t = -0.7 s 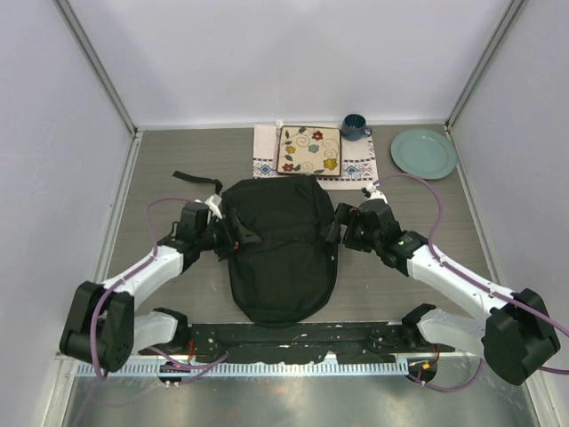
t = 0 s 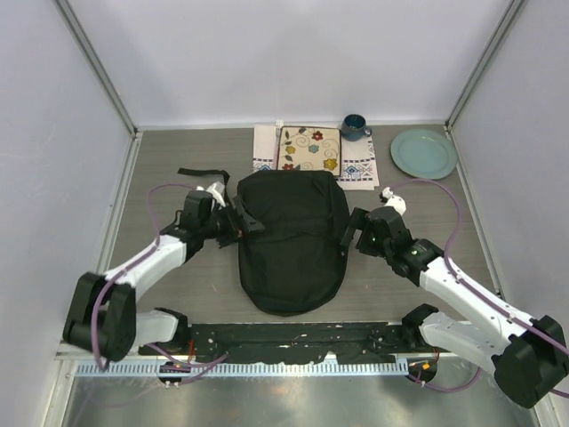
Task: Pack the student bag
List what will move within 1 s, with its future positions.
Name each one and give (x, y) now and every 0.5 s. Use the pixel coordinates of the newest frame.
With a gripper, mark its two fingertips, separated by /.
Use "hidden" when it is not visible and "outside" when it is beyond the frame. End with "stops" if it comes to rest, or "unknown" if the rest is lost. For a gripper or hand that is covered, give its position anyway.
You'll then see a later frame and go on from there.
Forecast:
robot's left gripper: (243, 237)/(263, 226) (191, 239)/(219, 226) (187, 244)/(215, 231)
robot's right gripper: (342, 234)/(368, 243) (379, 221)/(409, 234) (391, 224)/(422, 234)

